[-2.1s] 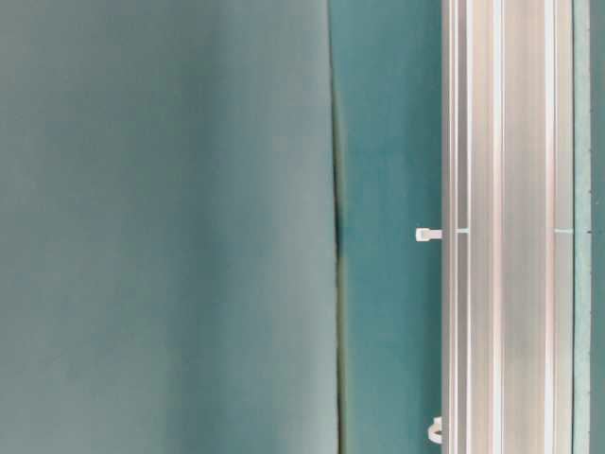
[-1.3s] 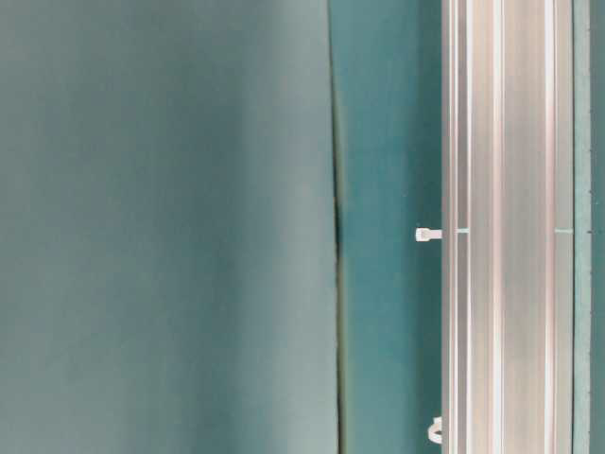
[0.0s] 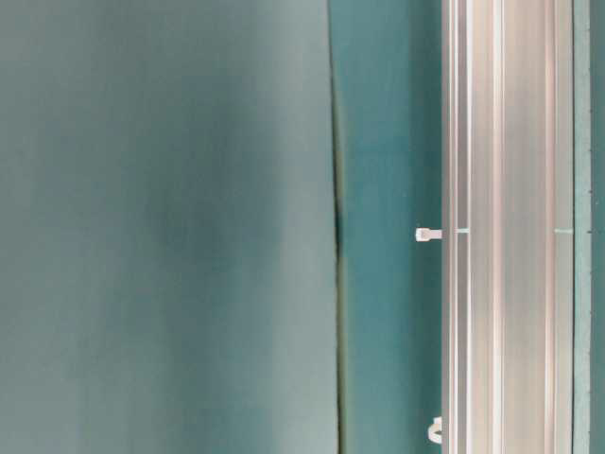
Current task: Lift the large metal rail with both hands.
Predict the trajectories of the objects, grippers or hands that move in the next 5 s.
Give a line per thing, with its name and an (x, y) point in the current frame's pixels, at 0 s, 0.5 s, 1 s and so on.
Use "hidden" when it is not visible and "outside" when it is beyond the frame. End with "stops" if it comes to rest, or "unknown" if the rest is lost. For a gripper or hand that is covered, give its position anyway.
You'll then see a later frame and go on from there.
large silver metal rail: (508, 231) (508, 231) (508, 231) (508, 231) (508, 231) (508, 231) (508, 231) (508, 231) (424, 231) (263, 234) (152, 236)

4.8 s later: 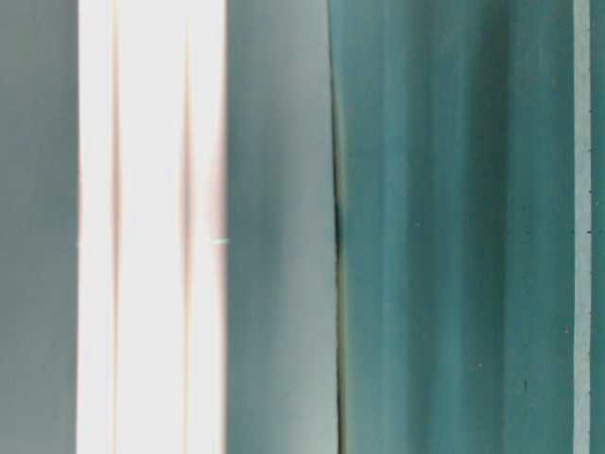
large silver metal rail: (152, 236) hidden hidden hidden hidden hidden (201, 212) (330, 212) (433, 226) (478, 232) (493, 234)

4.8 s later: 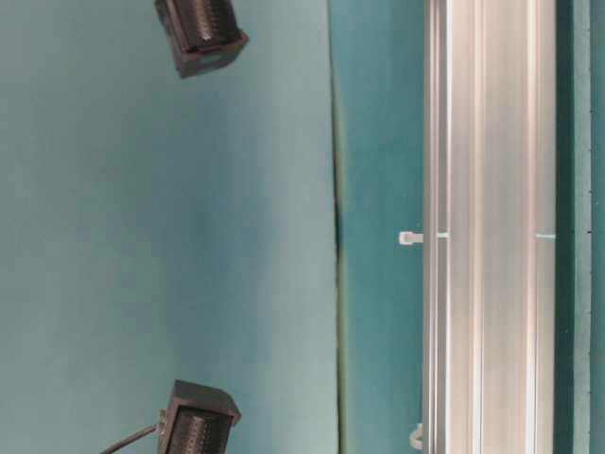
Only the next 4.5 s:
large silver metal rail: (490, 235) (497, 233) (503, 231) stops

